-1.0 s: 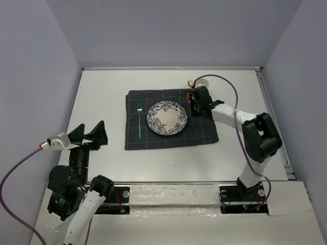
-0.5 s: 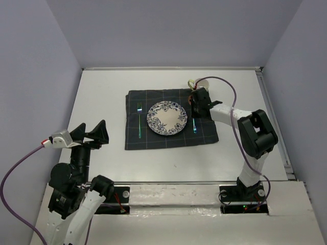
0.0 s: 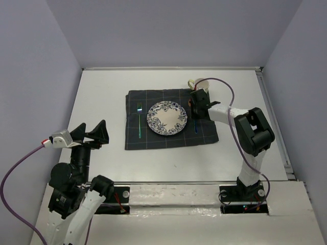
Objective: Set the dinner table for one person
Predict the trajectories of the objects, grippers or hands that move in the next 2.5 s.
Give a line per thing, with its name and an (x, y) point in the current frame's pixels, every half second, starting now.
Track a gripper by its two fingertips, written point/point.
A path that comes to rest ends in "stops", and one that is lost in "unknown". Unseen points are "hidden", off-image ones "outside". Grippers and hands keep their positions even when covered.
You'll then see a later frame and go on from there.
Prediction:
robot's right gripper: (194, 116)/(194, 116) (195, 114)/(195, 114) (194, 114)/(196, 114) (190, 101)/(202, 101) (214, 105)/(228, 100) (239, 118)/(253, 117)

